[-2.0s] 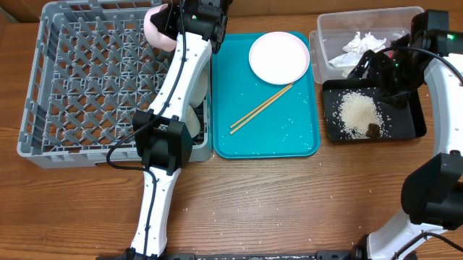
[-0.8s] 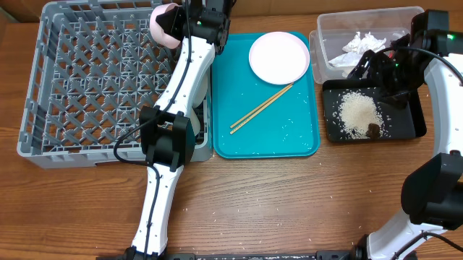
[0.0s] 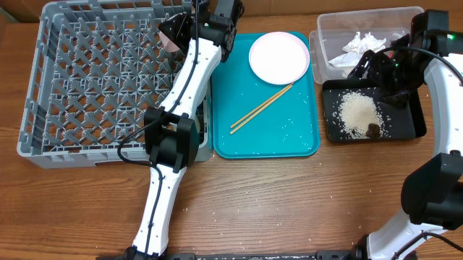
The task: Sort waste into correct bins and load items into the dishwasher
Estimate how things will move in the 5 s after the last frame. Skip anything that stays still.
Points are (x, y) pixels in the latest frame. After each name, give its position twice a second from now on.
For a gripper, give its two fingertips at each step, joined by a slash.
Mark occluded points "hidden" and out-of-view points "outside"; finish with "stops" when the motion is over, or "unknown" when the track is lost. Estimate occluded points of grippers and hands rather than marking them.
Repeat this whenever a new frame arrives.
pink bowl: (175, 34) (187, 48) hidden hidden hidden hidden hidden hidden hidden hidden hidden
robot's left gripper: (160, 30)/(167, 36) (184, 48)/(198, 58) (191, 21)/(227, 34) (197, 35)/(236, 44) (199, 51)/(235, 57) (197, 57)/(233, 62) (198, 61)/(233, 66) (201, 67)/(234, 72) (201, 66)/(234, 72) (202, 74)/(233, 78) (199, 99)/(227, 102)

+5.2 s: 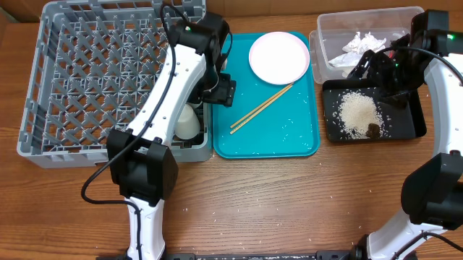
robot's left gripper: (199, 103)/(227, 106) (204, 116)/(231, 121) (202, 125)/(230, 129) (198, 137)/(226, 141) (193, 147)/(221, 151) (192, 139)/(221, 144) (226, 58)/(262, 73) (240, 28)/(277, 36) (247, 62)/(275, 58) (250, 76)/(268, 70) (256, 74)/(258, 73)

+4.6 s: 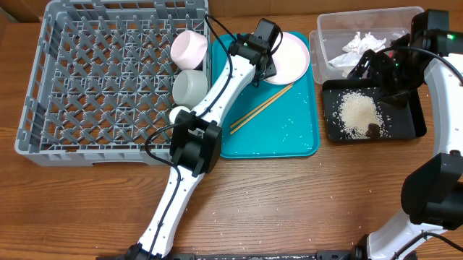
pink plate: (279, 58) (280, 60) (271, 52) (237, 26) hidden hidden (143, 23) (148, 31) stops
robot's left gripper: (251, 75)/(266, 70) (256, 73)/(256, 73) (243, 61)/(243, 61) (207, 4)/(207, 4) outside outside (122, 5)/(122, 5) (130, 20)/(149, 28) (136, 17)/(173, 26) (205, 19)/(240, 36) (251, 55)/(276, 78)

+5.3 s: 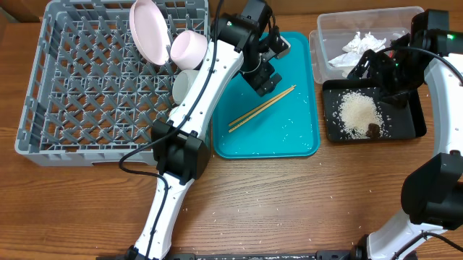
wooden chopstick: (262, 105) (262, 105) (262, 105) (262, 105) (262, 105) (262, 105) (262, 105) (262, 105) (257, 100) (230, 89) (188, 75)
robot's left gripper: (251, 68)/(272, 90) (251, 77)/(268, 99) (250, 76)/(263, 96) (248, 86)/(261, 105) (248, 87)/(260, 106) (247, 89)/(259, 107) (248, 90)/(260, 107) (249, 92)/(260, 108) (254, 98)/(255, 99) (251, 78)/(251, 78) (187, 69)/(188, 69)

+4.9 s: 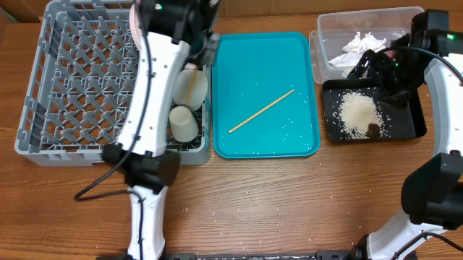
pink plate: (150, 32) (150, 32) (150, 32) (150, 32) (150, 32) (150, 32) (150, 32) (150, 32) (152, 31) (163, 26) (169, 26)
wooden chopstick: (193, 71) (152, 103) (159, 116) (166, 113) stops
wooden chopstick: (262, 111) (262, 111) (262, 111) (262, 111) (262, 112) (240, 104) (186, 84) (144, 75) (150, 100) (160, 105) (157, 110)
robot's left gripper: (197, 60)/(197, 60) (151, 101)/(151, 101) (141, 109)/(158, 109) (210, 72)/(227, 85) (250, 116)/(260, 131) (250, 120)/(257, 130) (246, 108)/(246, 108) (131, 90)/(131, 90) (149, 112)/(149, 112) (161, 110)/(161, 110) (153, 110)/(165, 110)

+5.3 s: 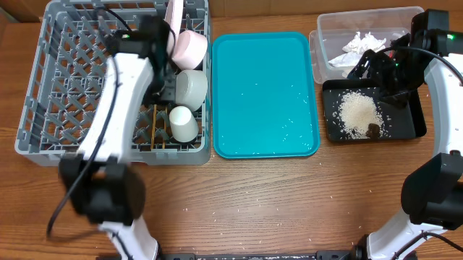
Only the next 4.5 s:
robot's left gripper: (150, 101)/(162, 101) (159, 99)/(172, 100) (140, 153)/(179, 148) stops
robot's right gripper: (349, 78)/(377, 98) (349, 78)/(378, 98) (349, 77)/(378, 97) (349, 77)/(378, 97) (343, 72)/(380, 86) (349, 52)/(398, 51) (335, 121)/(378, 113) (328, 145)/(367, 137) (325, 151)/(362, 143) (325, 151)/(362, 143)

